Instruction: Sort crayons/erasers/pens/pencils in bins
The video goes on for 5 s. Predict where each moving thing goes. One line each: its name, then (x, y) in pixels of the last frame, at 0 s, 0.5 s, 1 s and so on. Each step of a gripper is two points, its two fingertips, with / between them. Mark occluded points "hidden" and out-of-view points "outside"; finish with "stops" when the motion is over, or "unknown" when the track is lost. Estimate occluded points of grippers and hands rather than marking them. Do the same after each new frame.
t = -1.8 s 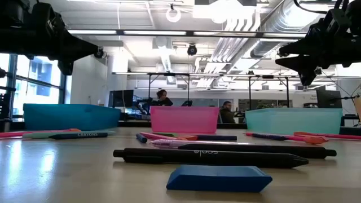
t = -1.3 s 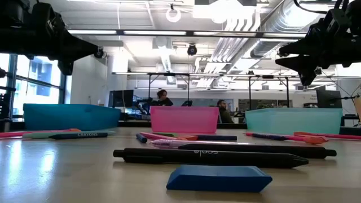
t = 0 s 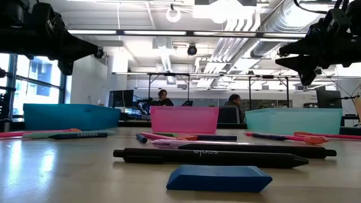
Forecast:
robot's left gripper: (99, 50)/(99, 49) (99, 49)/(99, 48) (99, 55)/(99, 52) (100, 56)/(99, 44) (104, 15)/(102, 3) (105, 40)/(108, 30) (92, 52)/(96, 41) (76, 89)/(84, 83) (62, 110)/(70, 108) (52, 125)/(59, 126) (44, 137)/(50, 139)

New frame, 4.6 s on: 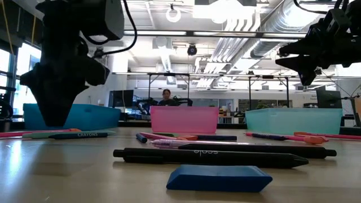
mint green pen: (69, 134) (69, 134) (68, 134) (72, 127) (88, 102) (114, 65) (101, 77) hidden hidden hidden hidden
robot's left gripper: (50, 127)/(57, 128) (44, 138)/(49, 140) (45, 139)/(49, 141) (48, 139)/(49, 139) (80, 102)/(82, 101) (110, 65)/(112, 64) (90, 88)/(92, 88) (85, 106)/(86, 106) (80, 117)/(82, 117) (80, 119)/(81, 120) (78, 119)/(83, 120)

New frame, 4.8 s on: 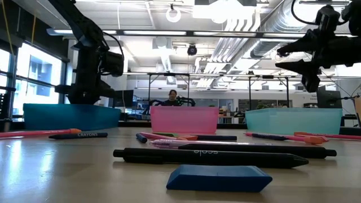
pink mechanical pencil with orange cap: (331, 136) (331, 136) (331, 136) (331, 136) (331, 136) (331, 136) (331, 136) (331, 136) (331, 136) (329, 123) (314, 101)
robot's left gripper: (79, 119)/(82, 120) (79, 118)/(86, 118) (102, 91)/(109, 90) (111, 72)/(116, 69) (110, 69)/(114, 64) stops
robot's right gripper: (276, 54)/(275, 66) (278, 34)/(276, 48) (292, 38)/(294, 50) (303, 72)/(308, 79) (300, 93)/(305, 98) (298, 114)/(304, 115) (302, 134)/(309, 133) (304, 141)/(309, 139) (307, 140)/(307, 140) (298, 121)/(298, 121) (273, 84)/(273, 84)

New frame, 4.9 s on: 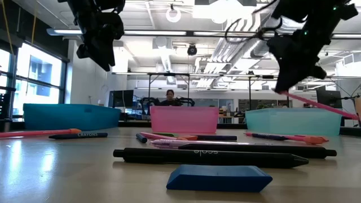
pink mechanical pencil with orange cap: (319, 105) (294, 87) (277, 77) (290, 98) (295, 108) (297, 113) hidden hidden hidden hidden hidden
robot's left gripper: (109, 71)/(113, 66) (109, 71)/(113, 66) (109, 71)/(113, 66) (109, 71)/(113, 66) (109, 71)/(113, 66) (109, 71)/(113, 67) (109, 71)/(113, 67) (106, 71)/(115, 63) (104, 66)/(113, 58) (97, 67)/(106, 59) (85, 90)/(93, 84)
robot's right gripper: (277, 92)/(277, 92) (260, 55)/(260, 56) (267, 55)/(267, 55) (271, 84)/(272, 84) (274, 96)/(275, 96) (275, 105)/(276, 104) (274, 106)/(279, 105) (269, 85)/(274, 86) (257, 47)/(261, 49) (258, 52)/(262, 55) (262, 61)/(267, 63)

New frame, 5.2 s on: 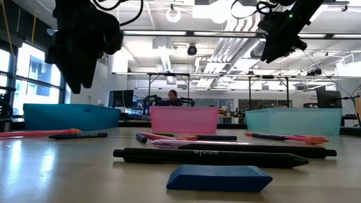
dark blue crayon: (78, 135) (78, 135) (78, 135) (91, 125) (113, 108) (135, 91) (157, 76) (172, 79) (179, 91) hidden hidden
robot's left gripper: (76, 94)/(86, 88) (73, 113)/(85, 112) (71, 138)/(83, 141) (77, 139)/(81, 141) (83, 140)/(83, 140) (121, 106)/(122, 105) (165, 71)/(165, 71) (175, 76)/(175, 76) (180, 95)/(180, 95) (178, 110)/(179, 109) (175, 112)/(176, 111)

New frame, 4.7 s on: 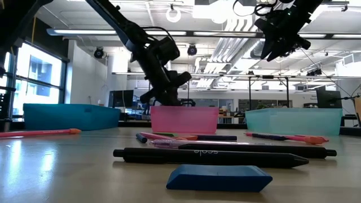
pink eraser: (313, 139) (313, 139) (313, 139) (313, 139) (313, 139) (313, 139) (313, 139) (311, 133) (310, 119) (323, 76) hidden
robot's left gripper: (177, 111)/(177, 111) (174, 112)/(177, 111) (173, 102)/(177, 99) (161, 79)/(164, 76) (139, 80)/(142, 78) (136, 71)/(138, 68) (135, 67)/(137, 64) stops
robot's right gripper: (262, 59)/(267, 61) (262, 59)/(266, 62) (282, 63)/(287, 67) (292, 77)/(299, 81) (306, 99)/(310, 101) (313, 131)/(315, 128) (316, 147)/(317, 143) (317, 143)/(318, 142) (310, 120)/(311, 120) (341, 63)/(342, 66) outside

